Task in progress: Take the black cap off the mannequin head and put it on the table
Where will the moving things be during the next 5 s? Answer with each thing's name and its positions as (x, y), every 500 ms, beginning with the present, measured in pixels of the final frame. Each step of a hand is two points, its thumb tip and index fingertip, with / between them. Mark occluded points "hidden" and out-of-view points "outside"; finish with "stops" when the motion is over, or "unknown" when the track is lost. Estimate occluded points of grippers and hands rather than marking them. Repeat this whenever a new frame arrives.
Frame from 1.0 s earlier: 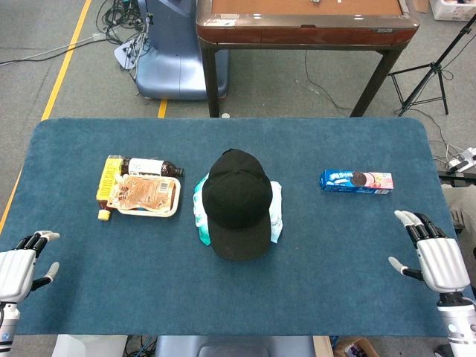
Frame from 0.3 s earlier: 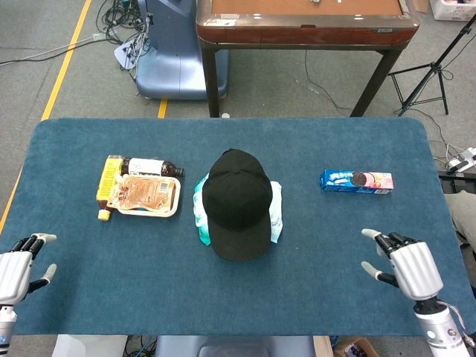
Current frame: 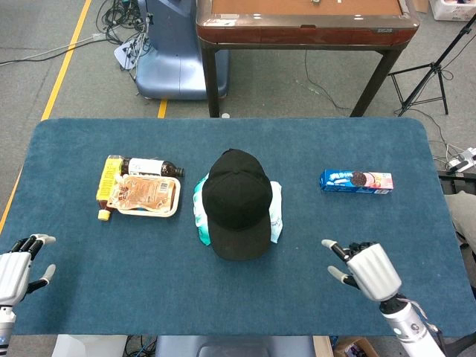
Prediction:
black baseball cap: (237, 204) (237, 204) (237, 204) (237, 203) (238, 203) (239, 201) (239, 199) (239, 196) (239, 196) (234, 191) (234, 184)
left robot hand: (54, 266)/(55, 239) (50, 267)/(51, 240) (45, 267)/(45, 240) (42, 267)/(43, 240) stops
right robot hand: (329, 268)/(323, 242) (286, 265)/(276, 243) (263, 262)/(253, 242) (251, 259)/(241, 240) (246, 255)/(238, 235) (242, 253)/(236, 236) (239, 249)/(238, 233) (243, 244)/(244, 228) (247, 241)/(248, 227) (246, 233)/(249, 223) (245, 220)/(247, 211)

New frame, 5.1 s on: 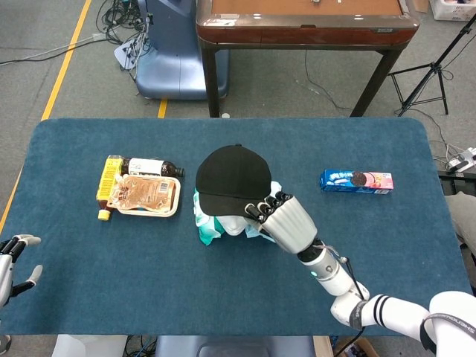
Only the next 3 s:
black baseball cap: (234, 182) (237, 161) (257, 134) (296, 151) (325, 184) (313, 205) (308, 210)
right robot hand: (245, 217)/(247, 209) (248, 199)/(248, 189) (262, 170)/(266, 162) (298, 189)/(302, 179) (323, 224)/(322, 208) (323, 254)/(315, 229) (327, 265)/(320, 238)

